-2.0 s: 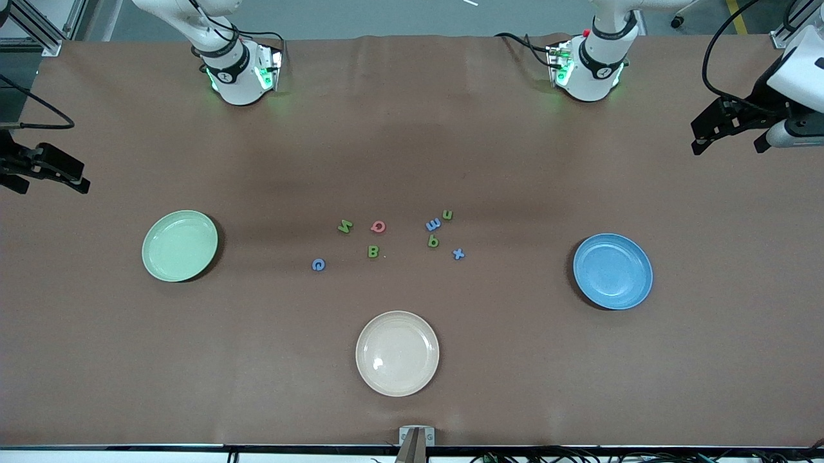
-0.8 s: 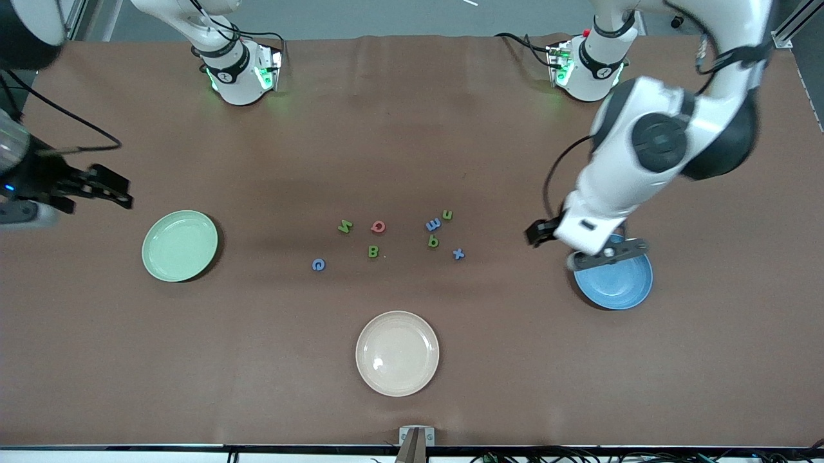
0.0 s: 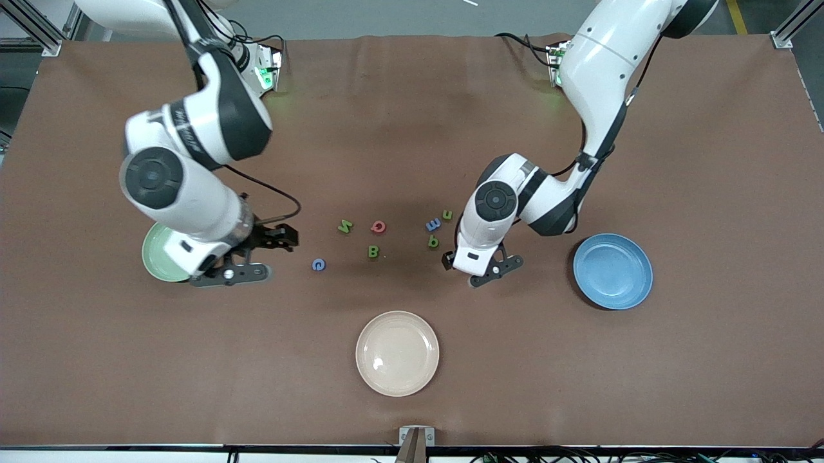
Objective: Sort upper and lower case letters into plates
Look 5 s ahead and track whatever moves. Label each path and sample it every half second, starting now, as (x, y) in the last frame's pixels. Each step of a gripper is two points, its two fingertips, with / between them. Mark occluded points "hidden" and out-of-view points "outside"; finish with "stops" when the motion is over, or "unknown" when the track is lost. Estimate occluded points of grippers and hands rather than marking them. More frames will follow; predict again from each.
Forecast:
robot's left gripper: (453, 266)/(481, 253) (449, 261)/(469, 252) (453, 257)/(462, 253) (490, 279)/(498, 273) (583, 295)/(592, 289) (607, 280)/(615, 274) (595, 283)/(615, 266) (512, 276)/(540, 254) (454, 261)/(478, 242) (430, 252)/(451, 239) (424, 248)/(444, 236)
robot's right gripper: (246, 252)/(289, 248) (295, 262)/(331, 259) (302, 257)/(336, 255) (307, 264)/(339, 263) (307, 266)/(335, 265) (308, 267)/(331, 266) (313, 268)/(326, 268) (305, 269)/(317, 269) (249, 258)/(261, 256) (177, 246)/(189, 243) (178, 242)/(189, 238)

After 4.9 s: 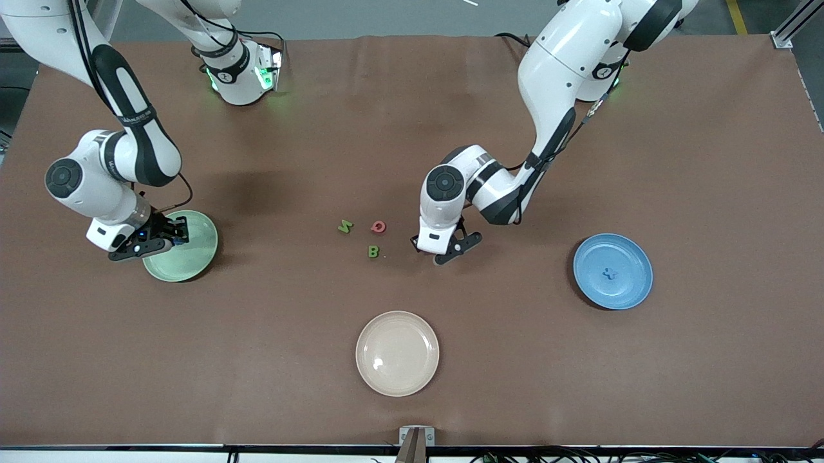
robot's left gripper: (425, 248)/(445, 236) (427, 246)/(441, 238) (438, 255)/(446, 249) (509, 281)/(518, 274) (598, 274)/(607, 268) (597, 265)/(613, 255) (555, 267)/(582, 246) (480, 248)/(503, 223) (447, 237)/(466, 212) (432, 236)/(457, 217) (415, 233)/(438, 218)
robot's right gripper: (175, 243)/(187, 240) (185, 238)/(197, 235) (184, 238)/(202, 233) (172, 235)/(206, 227) (240, 224)/(276, 224) (310, 214)/(343, 221) (324, 222)/(353, 229) (332, 224)/(355, 230) (338, 225)/(358, 230) (341, 228)/(352, 231) (329, 229)/(341, 232)

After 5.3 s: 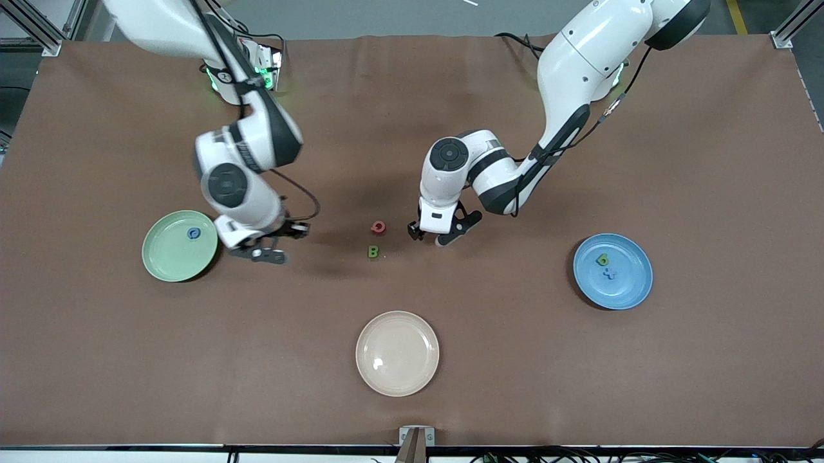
robot's right gripper: (282, 234)/(295, 236) (193, 251)/(207, 250) (173, 265)/(186, 262) (180, 264)/(192, 262) (182, 264)/(197, 261) (168, 257)/(204, 252) (265, 226)/(301, 229) (330, 222)/(364, 227) (350, 229)/(382, 233) (358, 229)/(388, 234) (367, 228)/(389, 231)

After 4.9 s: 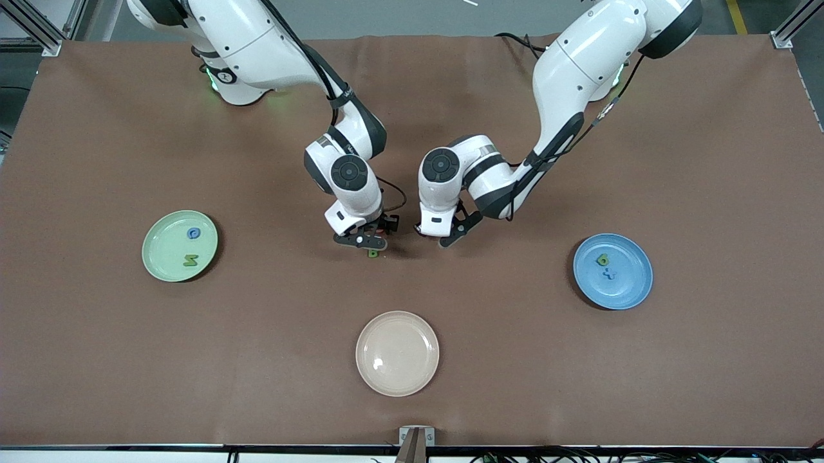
robot's left gripper: (430, 233)/(444, 222) (443, 232)/(460, 218) (446, 234)/(462, 219) (444, 228)/(463, 204) (447, 225)/(465, 202) (448, 219)/(465, 198) (447, 223)/(466, 203) stops
robot's right gripper: (366, 228)/(389, 231) (371, 230)/(385, 231) (364, 230)/(378, 232) (290, 231)/(307, 232) (204, 238)/(219, 235) (163, 242)/(177, 237) (163, 247)/(176, 240) (164, 246)/(176, 240) (155, 254)/(182, 240) (205, 252)/(240, 241) (312, 234)/(347, 231)

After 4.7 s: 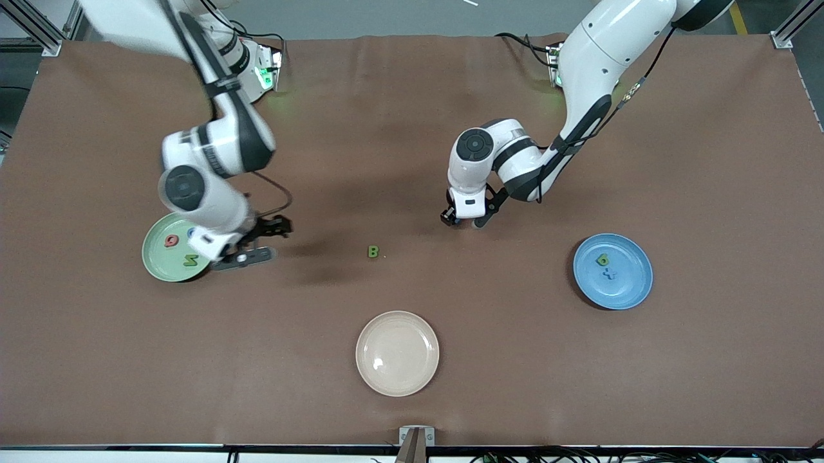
robot's left gripper: (451, 222)/(464, 206) (451, 223)/(464, 207) (486, 245)/(501, 229) (584, 268)/(600, 252) (619, 270)/(636, 253) (615, 280)/(640, 255) (615, 274)/(647, 249) (664, 254)/(712, 236) (672, 239)/(725, 226) (704, 208)/(761, 202) (713, 155)/(769, 150)
robot's right gripper: (245, 244)/(281, 236) (335, 235)/(369, 234) (354, 249)/(386, 250) (363, 252)/(387, 253) (370, 253)/(381, 253) (369, 252)/(378, 252) (311, 234)/(323, 235) (214, 251)/(226, 249) (181, 261)/(191, 259) (189, 254)/(199, 252) (194, 252)/(203, 250)

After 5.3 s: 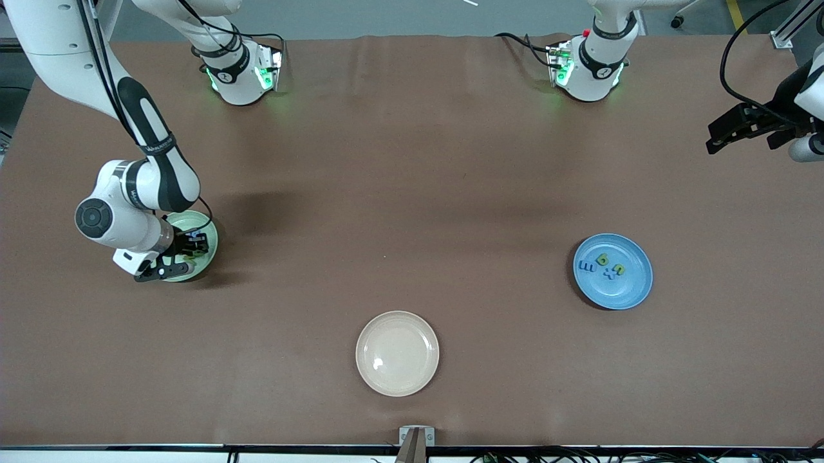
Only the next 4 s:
robot's right gripper: (193, 253)/(206, 250) (169, 244)/(203, 238) (110, 208)/(152, 203) (54, 176)/(106, 174) (30, 169)/(85, 167) (27, 171)/(83, 169) (24, 174)/(80, 172) (18, 173)/(75, 171) (17, 173)/(74, 171)

